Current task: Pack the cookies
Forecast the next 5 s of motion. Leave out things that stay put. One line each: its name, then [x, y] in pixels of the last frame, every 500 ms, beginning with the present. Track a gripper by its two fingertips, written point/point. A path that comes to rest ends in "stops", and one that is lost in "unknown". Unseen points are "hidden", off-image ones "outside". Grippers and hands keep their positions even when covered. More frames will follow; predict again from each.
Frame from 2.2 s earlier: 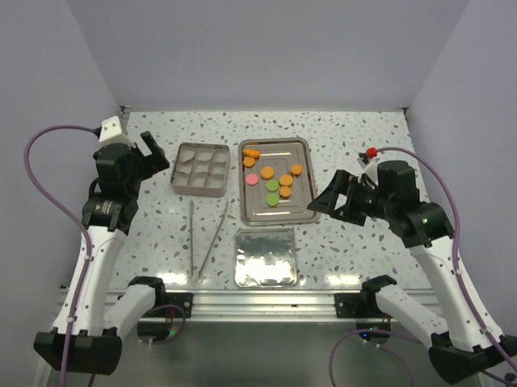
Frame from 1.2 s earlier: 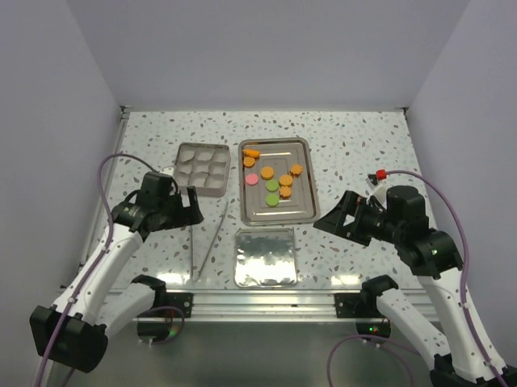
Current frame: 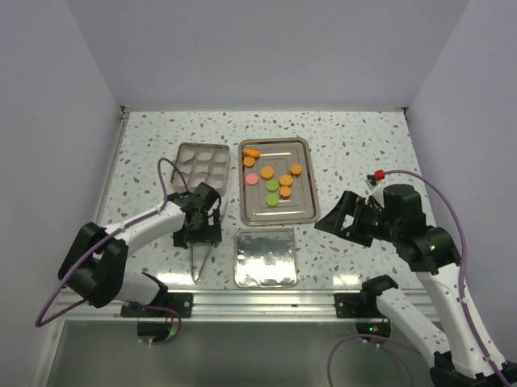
metal tongs: [205, 238] [204, 238] [209, 217] [223, 201] [241, 187] [256, 176] [258, 177] [257, 178] [248, 158] [214, 150] [183, 151]
robot's left gripper: [187, 245]/[215, 243] [193, 245]/[215, 242] [195, 223]/[216, 221] [200, 199]/[220, 198] [225, 192]/[245, 195] [242, 178]/[260, 182] [245, 180]/[263, 184] [249, 181]/[261, 184] [246, 168]/[257, 170] [189, 149]/[201, 149] [175, 153]/[187, 153]
robot's right gripper: [317, 224]/[337, 233] [317, 223]/[339, 232] [315, 214]/[337, 222] [315, 204]/[336, 211] [328, 212]/[353, 220] [335, 217]/[360, 226] [336, 214]/[362, 223] [336, 213]/[363, 222] [332, 212]/[359, 219] [328, 208]/[354, 215] [325, 206]/[352, 213]

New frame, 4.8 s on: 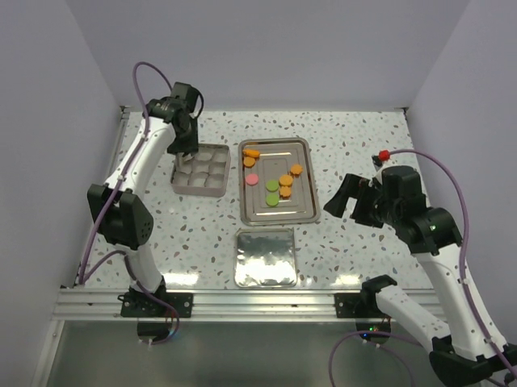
metal tongs: [184, 149] [182, 153] [188, 148] [220, 140] [263, 183] [261, 190] [261, 192] [259, 191] [240, 171] [207, 148] [200, 151]
round pink cookie: [252, 179] [252, 179] [252, 179] [252, 179] hidden hidden hidden hidden hidden [248, 168] [248, 168]
robot's left gripper: [179, 154]/[191, 153] [174, 156]/[189, 155] [172, 152]/[190, 151] [215, 144]/[233, 146] [248, 188]/[265, 195] [249, 193]/[265, 200] [251, 194]/[267, 200] [253, 196]/[266, 201] [233, 175]/[246, 177] [196, 150]/[210, 150] [194, 154]/[207, 154]
robot's right gripper: [326, 206]/[352, 213] [324, 206]/[351, 213] [324, 206]/[351, 212] [327, 207]/[354, 214] [335, 219]/[363, 227] [337, 225]/[365, 233] [338, 226]/[365, 235] [337, 226]/[365, 235] [337, 225]/[364, 234] [333, 223]/[362, 231] [331, 219]/[359, 226]

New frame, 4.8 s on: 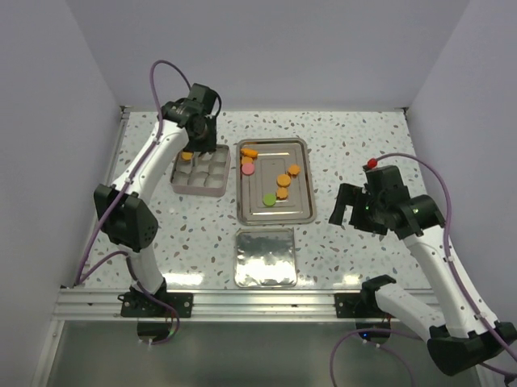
metal tongs: [201, 148] [198, 156] [200, 150] [221, 160] [237, 169] [240, 173] [241, 175] [239, 168] [232, 150] [203, 145] [208, 151]
robot's left gripper: [196, 151]/[210, 151] [190, 156]/[204, 156] [190, 157]/[207, 157] [217, 159]/[234, 160] [228, 174]/[244, 176] [232, 178]/[247, 180] [234, 179]/[248, 181] [235, 174]/[248, 175] [225, 155]/[238, 156] [196, 151]/[209, 150] [201, 156]/[214, 156]

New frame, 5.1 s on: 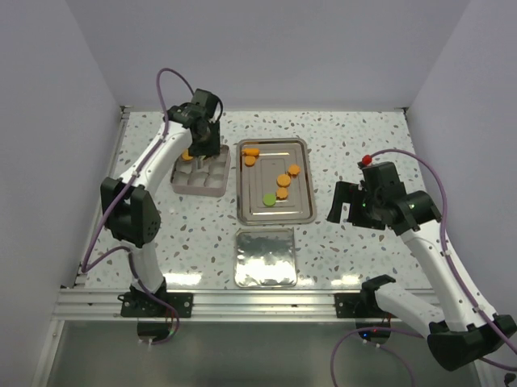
metal tongs: [209, 152] [213, 154] [222, 157] [237, 167] [238, 169] [241, 173] [242, 167] [241, 161] [215, 144] [182, 165] [182, 171]
robot's left gripper: [202, 156]/[215, 156] [206, 158]/[220, 157] [216, 147]/[230, 147] [231, 174]/[245, 176] [232, 175]/[246, 177] [233, 179]/[246, 181] [236, 173]/[248, 174] [236, 166]/[245, 168] [209, 152]/[220, 152] [176, 170]/[188, 169] [174, 176]/[186, 175]
robot's right gripper: [330, 218]/[359, 223] [330, 217]/[360, 223] [330, 217]/[360, 223] [333, 218]/[362, 224] [335, 221]/[364, 227] [336, 222]/[366, 228] [337, 222]/[366, 228] [336, 222]/[366, 228] [329, 225]/[356, 232] [324, 227]/[350, 235] [324, 228]/[350, 234]

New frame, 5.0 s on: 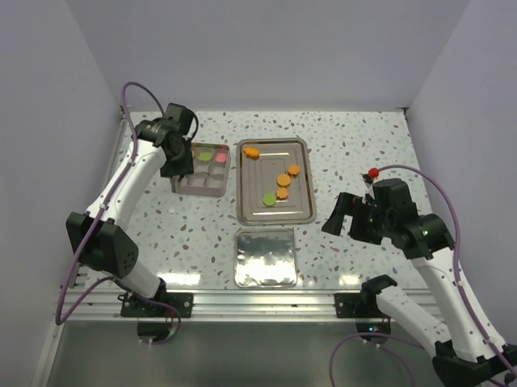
metal tongs: [182, 171] [183, 169] [183, 169] [183, 169] [183, 169] [183, 151] [226, 159] [256, 197] [256, 206] [255, 210] [251, 207]
robot's left gripper: [174, 176]/[186, 175] [178, 173]/[190, 172] [178, 173]/[190, 172] [177, 172]/[189, 171] [174, 172]/[191, 170] [175, 154]/[192, 152] [218, 167]/[236, 167] [244, 198]/[262, 202] [244, 211]/[260, 216] [245, 213]/[260, 218] [246, 209]/[257, 212]
robot's right gripper: [324, 228]/[350, 234] [321, 226]/[348, 232] [322, 226]/[349, 232] [322, 227]/[349, 233] [323, 228]/[350, 234] [324, 229]/[351, 235] [328, 233]/[355, 239] [337, 243]/[366, 249] [340, 246]/[368, 253] stops

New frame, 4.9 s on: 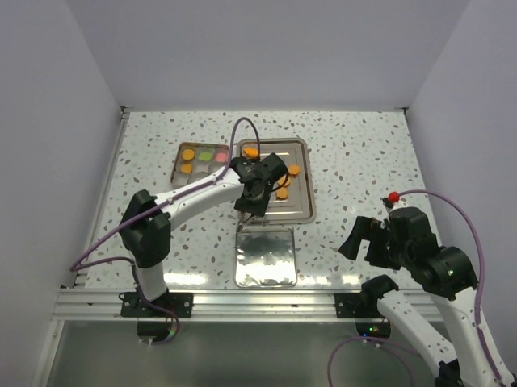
metal tongs: [254, 210] [220, 184] [196, 168] [196, 172] [196, 176] [198, 174] [200, 169] [200, 161] [213, 161] [248, 178] [272, 202]
robot's left gripper: [246, 212]/[257, 215] [213, 175]/[225, 175] [190, 168]/[201, 168] [188, 178]/[199, 178] [189, 182]/[200, 182] [192, 180]/[203, 180] [192, 175]/[205, 176] [190, 165]/[208, 166] [206, 165]/[224, 166] [241, 188]/[259, 191] [263, 209]/[280, 214]
robot's right gripper: [341, 248]/[369, 255] [338, 246]/[366, 254] [330, 237]/[358, 245] [325, 234]/[353, 241] [324, 233]/[351, 241] [323, 233]/[351, 240] [323, 233]/[351, 240] [324, 233]/[351, 240] [326, 235]/[353, 241] [336, 245]/[364, 251] [343, 248]/[372, 254]

